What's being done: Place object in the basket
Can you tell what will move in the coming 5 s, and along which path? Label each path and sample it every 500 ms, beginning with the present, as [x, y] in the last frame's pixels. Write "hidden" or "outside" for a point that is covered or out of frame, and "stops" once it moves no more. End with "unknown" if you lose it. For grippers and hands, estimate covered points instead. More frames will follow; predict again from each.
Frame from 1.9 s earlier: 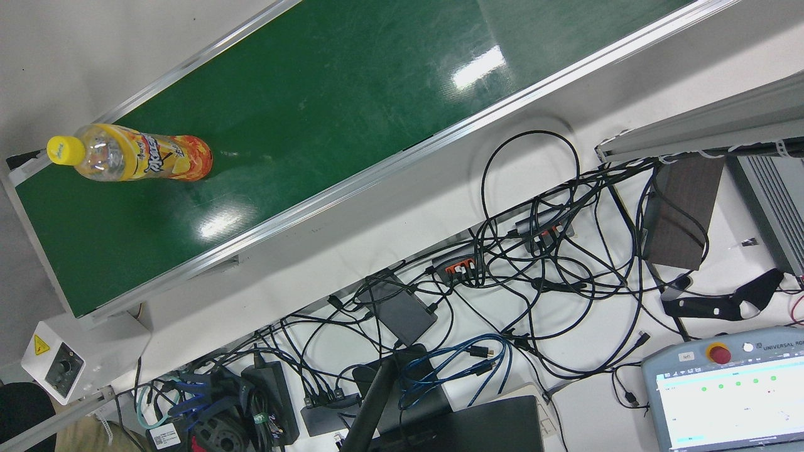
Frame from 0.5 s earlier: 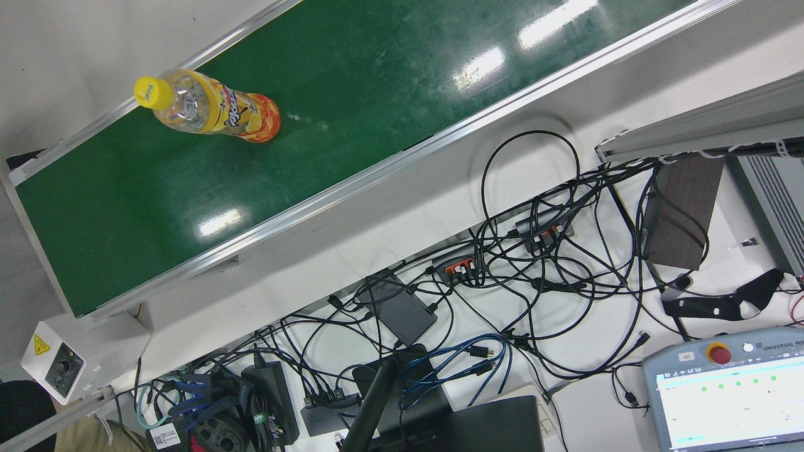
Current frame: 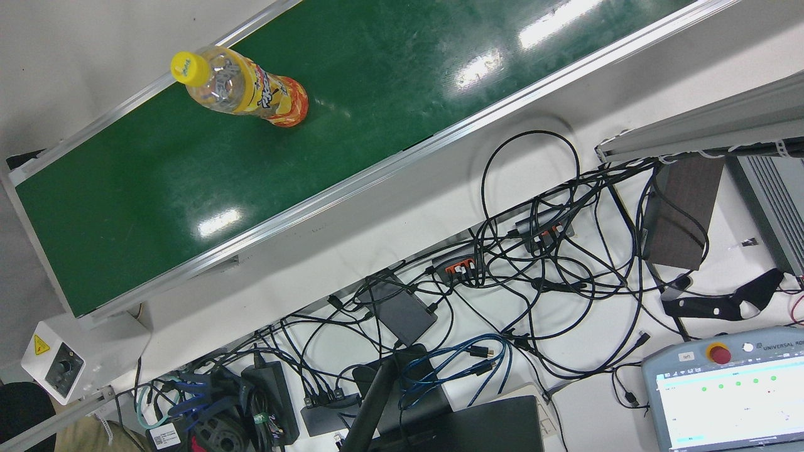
iced tea bottle with yellow cap: [241, 87] [274, 67] [307, 47] [341, 29] [375, 14] [413, 3] [459, 3] hidden hidden hidden hidden

